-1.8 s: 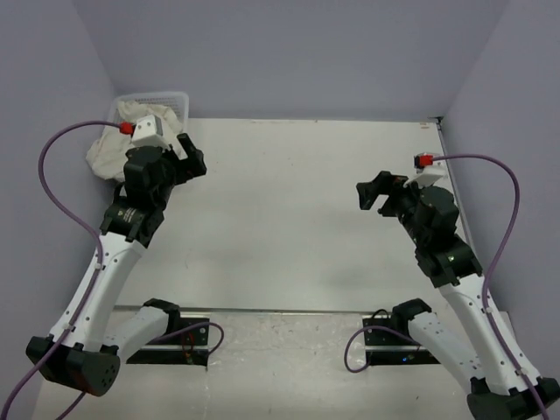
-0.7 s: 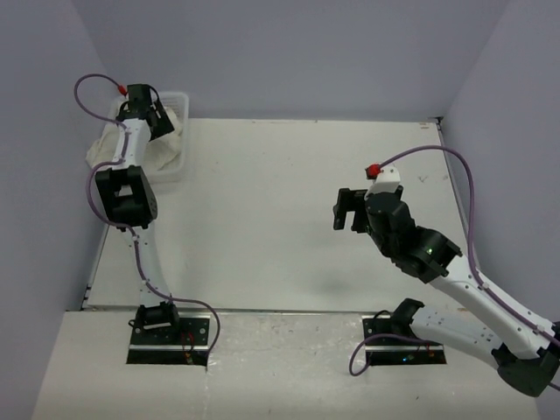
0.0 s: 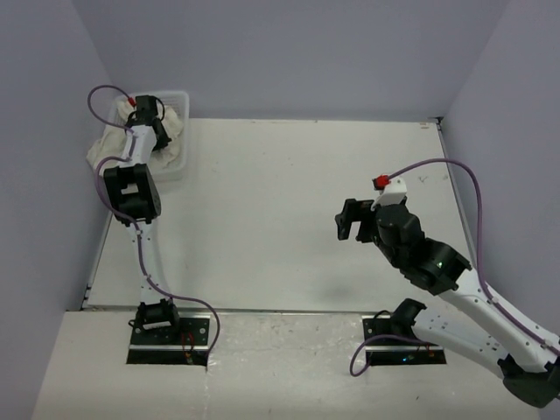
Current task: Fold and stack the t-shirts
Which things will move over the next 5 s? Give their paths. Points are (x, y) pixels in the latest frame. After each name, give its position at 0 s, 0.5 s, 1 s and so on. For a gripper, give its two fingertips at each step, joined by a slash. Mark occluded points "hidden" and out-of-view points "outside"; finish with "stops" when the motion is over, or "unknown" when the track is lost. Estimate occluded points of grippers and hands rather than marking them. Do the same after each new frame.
cream t-shirt: (136, 141) (172, 138) (207, 134) (297, 157) (351, 202) (348, 224) stops
white plastic basket: (145, 136) (161, 142) (177, 148) (181, 150) (178, 149) (178, 149) (176, 149) (164, 149) (145, 150) (135, 150) (135, 150)
robot's left gripper: (163, 148)/(163, 148) (141, 44)/(141, 44) (156, 10)/(156, 10) (307, 132)/(307, 132) (300, 138)/(322, 143) (278, 146)/(278, 146) (266, 161)/(266, 161) (235, 177)/(235, 177) (198, 171)/(198, 171) (186, 167)/(186, 167) (187, 162)/(192, 161)
robot's right gripper: (336, 216)/(368, 213) (326, 223)/(358, 219) (335, 218)/(367, 220) (361, 197)/(395, 206) (365, 202)/(400, 211) (356, 207)/(390, 214) (358, 213)/(391, 220) (353, 213)/(386, 219) (352, 215)/(385, 220) (354, 219)/(387, 224) (349, 220)/(382, 224)

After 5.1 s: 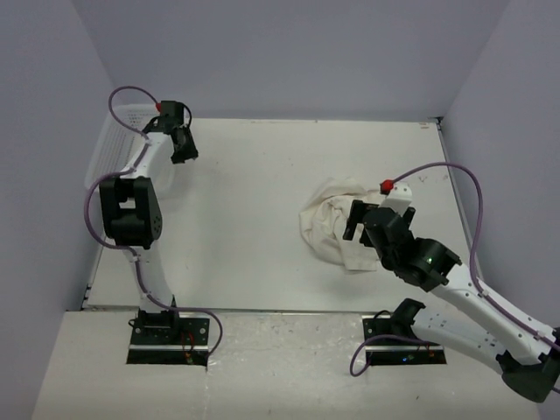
cream t-shirt: (348, 224) (348, 224) (348, 224) (348, 224) (348, 224) (348, 224) (348, 224) (348, 224) (340, 224) (320, 219) (316, 218)
robot's left gripper: (186, 160)/(194, 158) (247, 145)/(265, 143) (267, 184)/(283, 185) (273, 186)/(288, 188) (274, 191)/(290, 193) (278, 208)/(295, 212) (295, 227)/(311, 233) (311, 231)/(324, 236) (309, 223)/(309, 223) (282, 195)/(282, 195) (280, 204)/(282, 204)
robot's right gripper: (348, 220)/(381, 224) (352, 211)/(384, 217) (367, 214)/(382, 219) (366, 225)/(377, 229) (362, 223)/(368, 226) (365, 199)/(365, 199) (362, 189)/(376, 193) (361, 204)/(376, 208) (353, 218)/(364, 221) (335, 244)/(347, 245) (313, 254)/(325, 253)

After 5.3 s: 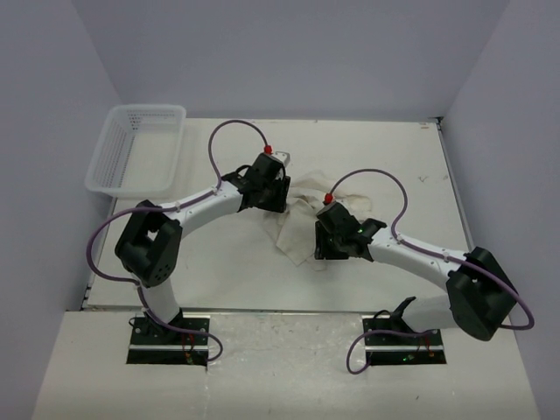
cream t-shirt: (316, 218) (318, 218) (318, 218) (318, 218) (318, 218) (318, 218) (319, 218) (319, 217) (308, 210) (298, 191) (296, 174)
robot's left gripper: (272, 205)/(285, 207) (268, 202)/(285, 205) (264, 217)/(285, 223) (265, 232)/(287, 239) (267, 234)/(289, 242) (269, 238)/(289, 245) (278, 246)/(281, 247) (280, 233)/(280, 233) (255, 181)/(255, 181) (203, 132)/(203, 132) (141, 103)/(141, 103)
robot's right gripper: (316, 255)/(327, 255) (319, 264)/(328, 264) (319, 262)/(323, 262) (317, 263)/(322, 263) (319, 268)/(323, 268) (320, 266)/(320, 266) (321, 266)/(321, 266) (327, 263)/(327, 263) (342, 203)/(342, 203) (387, 129)/(387, 129) (459, 94)/(459, 94)

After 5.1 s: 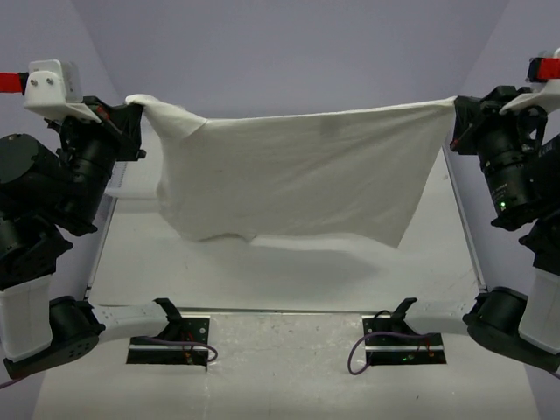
cream t-shirt: (296, 172) (296, 181) (300, 195) (311, 203) (306, 165) (306, 171) (306, 171) (306, 171) (306, 171) (309, 169) (316, 167)
robot's left gripper: (140, 102)/(140, 102) (144, 104)/(144, 104) (136, 66)/(136, 66) (259, 89)/(259, 89) (226, 80)/(254, 84) (230, 136)/(230, 136) (232, 217)/(246, 215) (236, 224)/(247, 222) (244, 228)/(244, 228) (255, 203)/(255, 203) (281, 152)/(290, 151)
robot's right gripper: (462, 94)/(462, 94) (499, 105)/(499, 105) (479, 104)/(479, 104) (430, 117)/(430, 117) (397, 105)/(430, 107) (413, 136)/(426, 138) (391, 158)/(391, 158) (388, 161)/(388, 161) (387, 160)/(388, 160) (386, 160)/(386, 160) (381, 160)/(382, 160)

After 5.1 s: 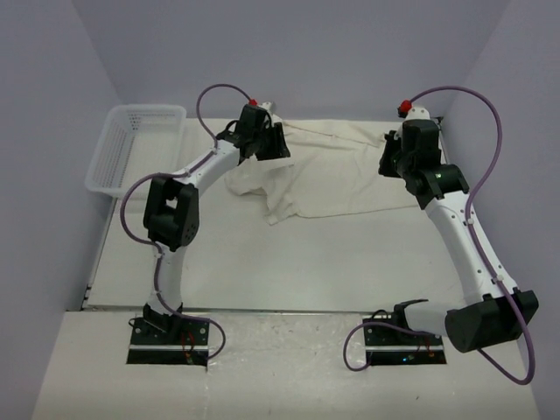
robot's left gripper: (278, 156)/(289, 155) (254, 173)/(269, 171) (268, 196)/(272, 195) (271, 203)/(275, 202) (285, 208)/(289, 207) (318, 203)/(322, 204) (301, 197)/(309, 198) (293, 183)/(303, 185) (280, 183)/(288, 183) (290, 192)/(297, 192) (290, 197)/(297, 197)

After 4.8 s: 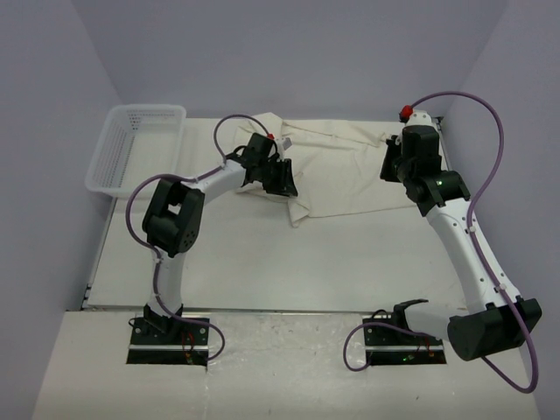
cream t-shirt: (319, 166) (319, 166) (319, 166) (314, 165) (297, 184) (284, 200) stops
robot's left gripper: (290, 195)/(297, 194) (290, 197)/(297, 197) (296, 195)/(296, 195) (268, 191)/(268, 191) (212, 201)/(212, 201) (211, 200)/(211, 200) (217, 195)/(217, 195) (221, 195)/(221, 195) stops
robot's right gripper: (385, 164)/(385, 164) (385, 164)/(385, 164) (385, 164)/(385, 164) (381, 177)/(381, 177) (377, 190)/(377, 190) (365, 222)/(376, 224) (361, 241)/(372, 245) (363, 248)/(370, 254) (361, 253)/(368, 260) (361, 255)/(368, 261) (361, 254)/(364, 257)

